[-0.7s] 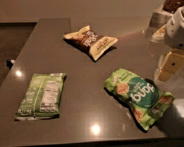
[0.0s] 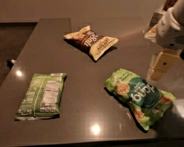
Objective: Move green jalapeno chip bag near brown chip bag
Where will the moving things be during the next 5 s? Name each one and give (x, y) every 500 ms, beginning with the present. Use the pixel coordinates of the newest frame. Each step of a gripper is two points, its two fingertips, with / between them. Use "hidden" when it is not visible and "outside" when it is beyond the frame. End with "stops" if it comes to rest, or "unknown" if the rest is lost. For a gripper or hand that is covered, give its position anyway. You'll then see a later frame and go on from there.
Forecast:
green jalapeno chip bag: (42, 96) (42, 96) (42, 96) (42, 96) (42, 96) (42, 96) (42, 97) (41, 96) (46, 87) (57, 72) (67, 61)
robot gripper: (150, 82)/(145, 38) (129, 83)/(121, 38) (108, 84)/(98, 40) (89, 87)/(79, 46) (76, 92)/(66, 54) (68, 96)/(58, 63) (63, 97)/(56, 71) (58, 95)/(54, 79) (59, 81)/(57, 71) (65, 61)/(64, 55) (74, 51)/(73, 45)

